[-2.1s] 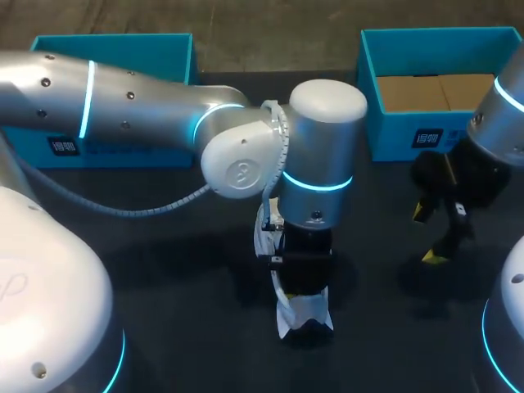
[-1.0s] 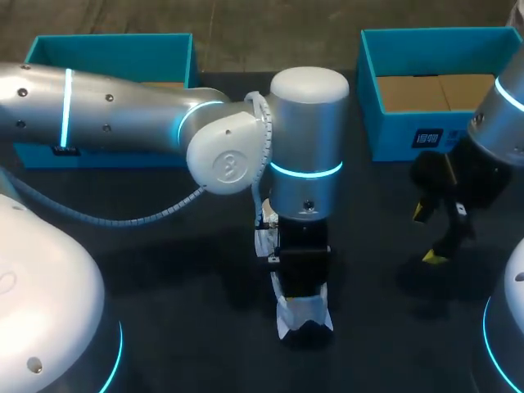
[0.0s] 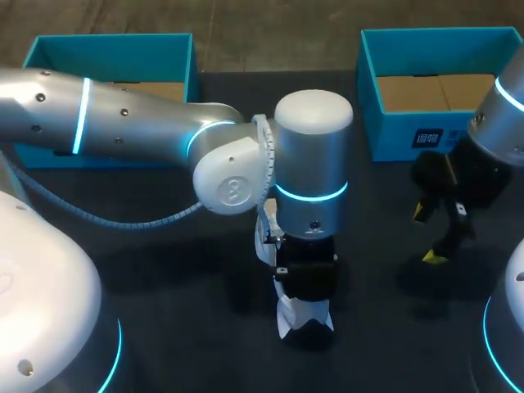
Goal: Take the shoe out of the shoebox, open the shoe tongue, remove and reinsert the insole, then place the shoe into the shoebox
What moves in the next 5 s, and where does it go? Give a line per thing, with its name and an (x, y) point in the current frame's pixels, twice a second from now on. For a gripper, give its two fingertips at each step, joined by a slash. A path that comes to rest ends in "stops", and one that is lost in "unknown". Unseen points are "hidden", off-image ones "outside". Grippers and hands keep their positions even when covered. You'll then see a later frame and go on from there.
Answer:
robot's left gripper: (305, 311)/(305, 311) (297, 311)/(296, 312) (308, 311)/(307, 311) (314, 298)/(313, 298) (307, 281)/(307, 281) (310, 276)/(309, 276) (310, 270)/(288, 277) (319, 264)/(276, 277) (313, 256)/(271, 271) (309, 246)/(267, 261) (308, 246)/(266, 261)

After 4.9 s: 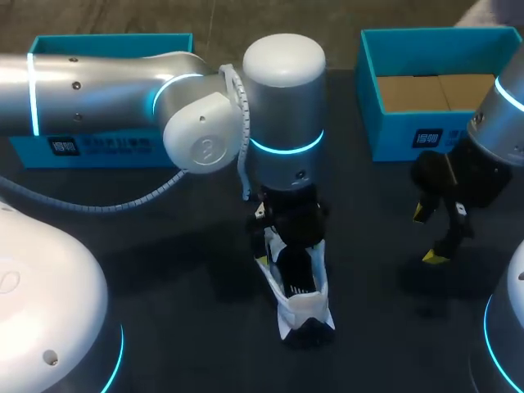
robot's left gripper: (308, 246)/(266, 261) (314, 231)/(270, 246) (307, 220)/(262, 235) (294, 208)/(272, 216) (296, 241)/(279, 247) (303, 249)/(287, 253) (303, 257)/(287, 262) (305, 246)/(283, 256) (300, 233)/(264, 263) (299, 242)/(276, 280) (293, 243)/(281, 286)

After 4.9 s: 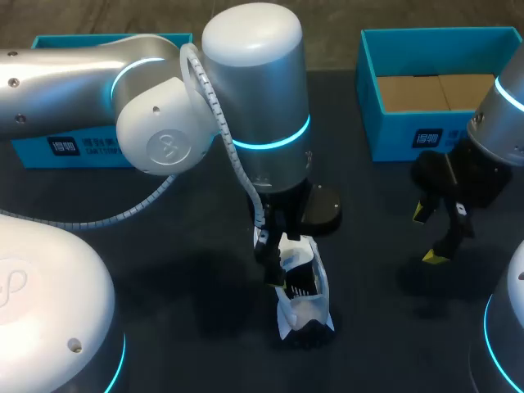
white sneaker: (292, 269) (292, 269) (292, 269) (292, 269) (292, 269) (292, 269) (292, 269) (292, 269) (292, 267) (292, 260) (289, 249)
robot's left gripper: (294, 243)/(280, 285) (296, 249)/(290, 294) (296, 271)/(300, 320) (304, 276)/(309, 324) (306, 289)/(315, 330) (311, 304)/(321, 346) (310, 307)/(320, 349) (307, 317)/(315, 345) (308, 323)/(312, 335) (309, 323)/(311, 329) (307, 320)/(309, 326)

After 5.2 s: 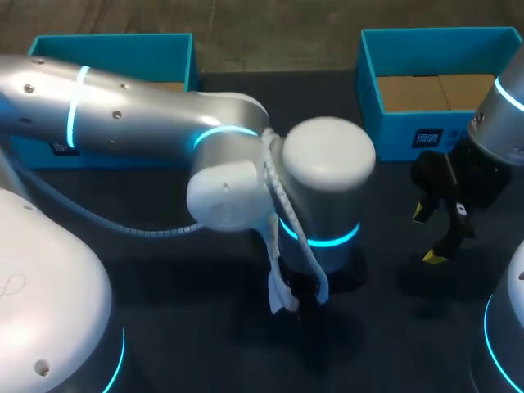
white sneaker: (288, 245) (276, 232) (266, 217) (258, 199) (250, 178) (237, 155) (219, 127) (202, 98) (188, 85) (187, 84) (178, 79)
robot's left gripper: (302, 312)/(304, 319) (288, 297)/(290, 304) (280, 283)/(282, 290) (271, 265)/(272, 271) (260, 241)/(261, 247) (245, 213)/(246, 219) (223, 177)/(223, 182) (201, 144)/(201, 148) (186, 120)/(186, 124) (187, 119)/(187, 122) (185, 115)/(185, 119)

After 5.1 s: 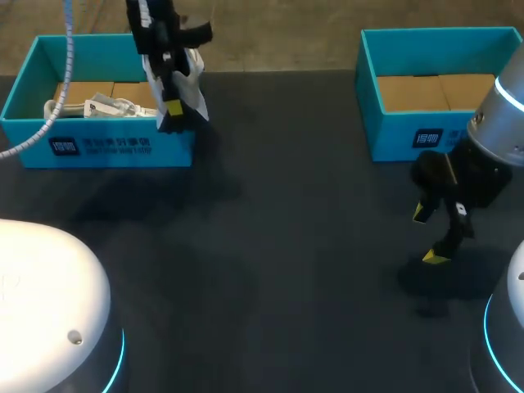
white sneaker: (175, 77) (158, 59) (136, 40) (118, 24) (109, 15) (106, 13) (105, 16) (105, 18) (106, 25) (103, 25) (100, 23)
robot's left gripper: (178, 111)/(178, 114) (156, 90)/(156, 93) (128, 68)/(127, 71) (107, 52)/(106, 55) (82, 39)/(79, 41) (72, 33)/(69, 35) (72, 32)/(68, 35) (55, 36)/(50, 38) (46, 40)/(40, 41) (38, 36)/(31, 37) (38, 36)/(31, 37)

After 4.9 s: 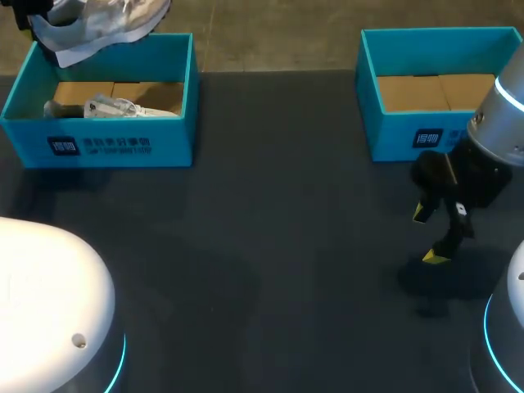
white sneaker: (100, 23) (100, 23) (96, 20) (98, 37) (99, 44) (101, 44) (101, 51) (102, 52) (103, 43) (107, 44) (111, 47)
robot's left gripper: (38, 36)/(31, 37) (38, 36)/(31, 37) (31, 29)/(24, 30) (31, 37)/(24, 36) (34, 42)/(27, 41) (38, 42)/(32, 41) (39, 53)/(34, 51) (38, 47)/(32, 45) (41, 41)/(35, 40) (47, 42)/(41, 41) (52, 46)/(46, 45)

